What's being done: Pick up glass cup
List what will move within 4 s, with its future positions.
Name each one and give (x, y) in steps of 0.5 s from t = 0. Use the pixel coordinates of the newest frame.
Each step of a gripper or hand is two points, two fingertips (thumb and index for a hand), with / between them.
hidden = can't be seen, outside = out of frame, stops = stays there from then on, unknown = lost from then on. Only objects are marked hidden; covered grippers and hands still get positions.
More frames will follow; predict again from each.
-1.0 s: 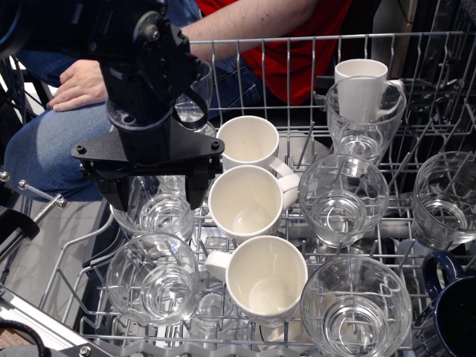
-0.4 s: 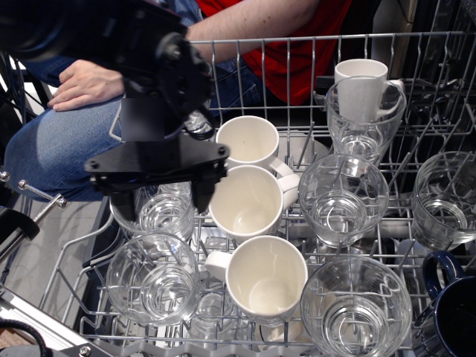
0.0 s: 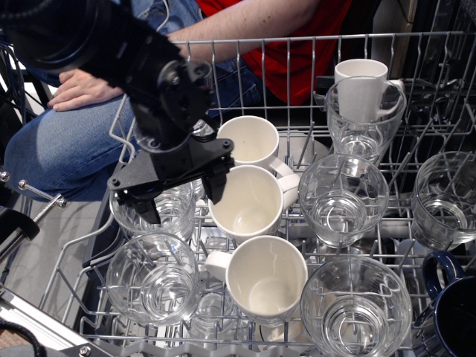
clear glass cup: (154, 280) (154, 280) (154, 280) (154, 280) (154, 280) (155, 280) (155, 280) (160, 262) (159, 230)
black robot gripper: (155, 223)/(216, 203) (153, 246)/(207, 218) (164, 264)/(213, 234) (163, 279)/(204, 243) (172, 289)/(206, 251) (180, 277)/(201, 253) (187, 265)/(196, 256) (189, 238)/(198, 232) (190, 202)/(198, 196)
human hand on the right: outside (126, 3)/(116, 7) (132, 1)/(123, 6) (138, 4)/(130, 12) (145, 7)/(138, 16) outside outside outside outside

